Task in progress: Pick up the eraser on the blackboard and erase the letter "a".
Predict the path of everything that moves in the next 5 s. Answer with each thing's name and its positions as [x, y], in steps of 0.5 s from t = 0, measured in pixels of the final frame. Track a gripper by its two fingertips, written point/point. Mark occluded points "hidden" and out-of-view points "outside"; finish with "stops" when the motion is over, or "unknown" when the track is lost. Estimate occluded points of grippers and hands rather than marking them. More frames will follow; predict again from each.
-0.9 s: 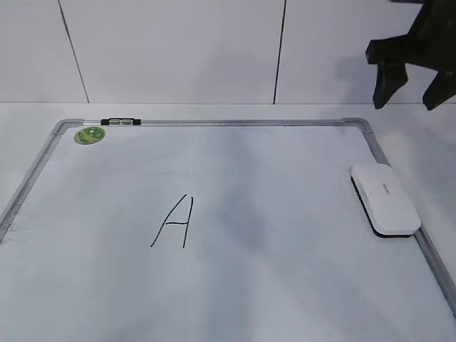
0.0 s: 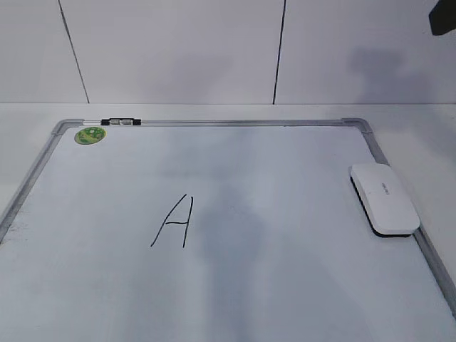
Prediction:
robot's right gripper: [438, 22]/outside outside stops

